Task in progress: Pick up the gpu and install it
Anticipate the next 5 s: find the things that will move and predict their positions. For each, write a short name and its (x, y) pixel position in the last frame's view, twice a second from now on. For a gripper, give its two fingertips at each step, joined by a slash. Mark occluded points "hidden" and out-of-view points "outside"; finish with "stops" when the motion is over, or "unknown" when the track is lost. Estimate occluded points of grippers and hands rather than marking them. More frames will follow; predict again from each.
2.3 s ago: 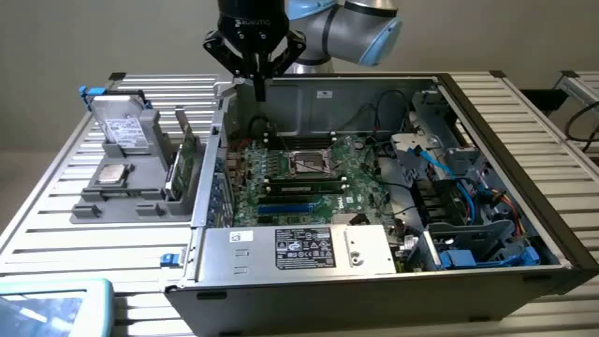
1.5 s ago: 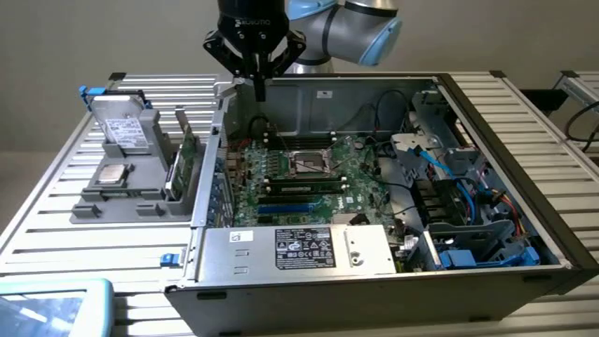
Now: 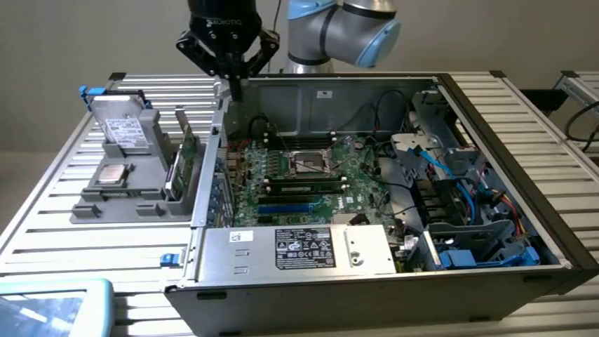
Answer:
gripper: (239, 97)/(238, 97) (223, 97)/(223, 97) (208, 98)/(207, 98) (193, 98)/(192, 98) (177, 100)/(177, 100) (165, 103)/(165, 103) (157, 105)/(156, 105) (153, 108)/(153, 108) stops

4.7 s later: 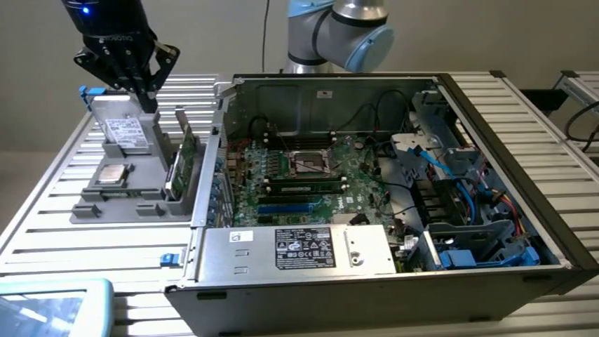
gripper: (151, 109)/(151, 109) (153, 109)/(150, 109) (159, 109)/(143, 109) (164, 108)/(137, 108) (162, 111)/(136, 111) (161, 116)/(136, 116) (163, 120)/(138, 120) (165, 123)/(140, 123) (166, 127)/(141, 127) (167, 132)/(143, 132) (169, 136)/(145, 136)

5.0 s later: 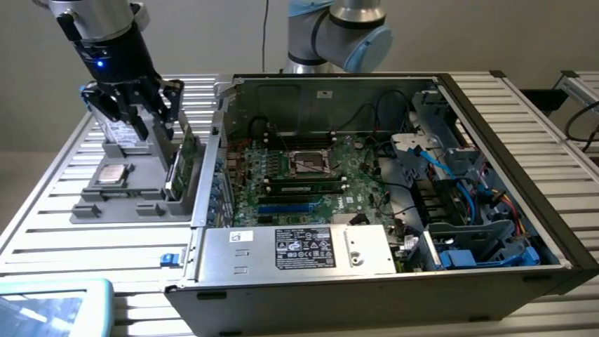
gripper: (169, 136)/(145, 136) (171, 140)/(147, 140) (173, 143)/(150, 143) (175, 146)/(152, 147) (176, 148)/(154, 148) (176, 151)/(154, 152) (179, 153)/(157, 154) (180, 156)/(158, 157) (182, 158)/(160, 160) stops

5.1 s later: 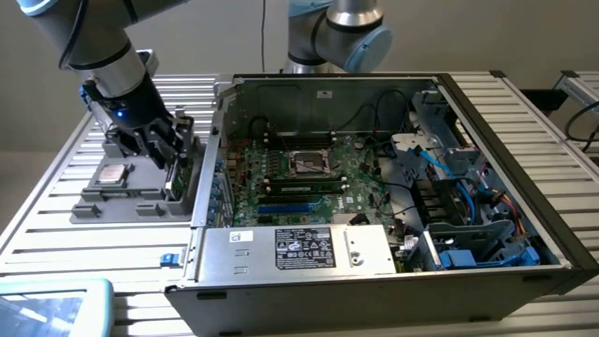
green graphics card: (183, 162) (183, 162) (183, 162) (183, 162) (183, 162) (183, 162) (183, 162) (182, 163) (182, 162) (179, 156) (176, 149)
gripper: (184, 163)/(163, 164) (185, 164)/(165, 166) (187, 165)/(166, 166) (187, 165)/(167, 166) (188, 166)/(167, 167) (188, 166)/(168, 168) (186, 168)/(172, 169) (184, 168)/(175, 169) (184, 168)/(175, 168) (181, 159)/(171, 160) (178, 151)/(168, 151)

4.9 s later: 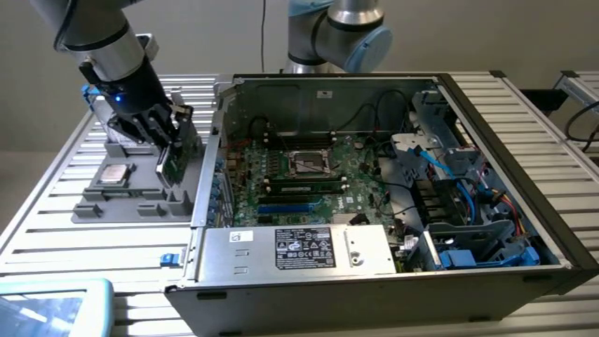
green graphics card: (177, 151) (173, 142) (168, 133) (164, 122) (160, 111) (155, 100) (152, 90) (151, 80) (155, 77) (161, 75) (166, 73)
gripper: (178, 153)/(169, 153) (175, 143)/(165, 144) (171, 133)/(160, 134) (167, 123)/(156, 123) (163, 111)/(152, 112) (158, 100)/(146, 101) (154, 89)/(142, 89) (153, 77)/(141, 78) (155, 67)/(142, 68) (157, 65)/(144, 65) (163, 64)/(150, 65)

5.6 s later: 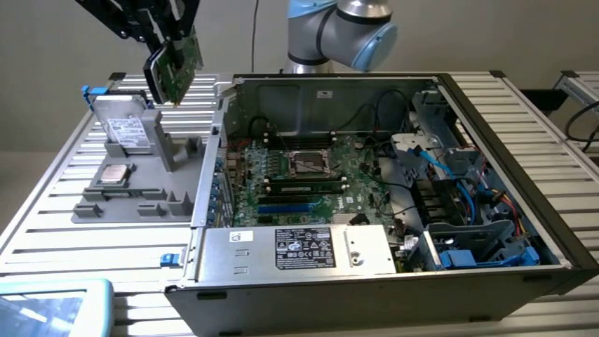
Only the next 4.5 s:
green graphics card: (173, 70) (187, 71) (201, 71) (215, 73) (228, 73) (240, 74) (252, 75) (263, 75) (275, 75) (283, 76)
gripper: (178, 63)/(164, 64) (192, 64)/(178, 65) (207, 66)/(193, 66) (221, 67)/(207, 67) (236, 68)/(222, 68) (249, 69)/(235, 68) (261, 69)/(247, 69) (271, 70)/(256, 69) (281, 71)/(267, 70) (295, 73)/(281, 73)

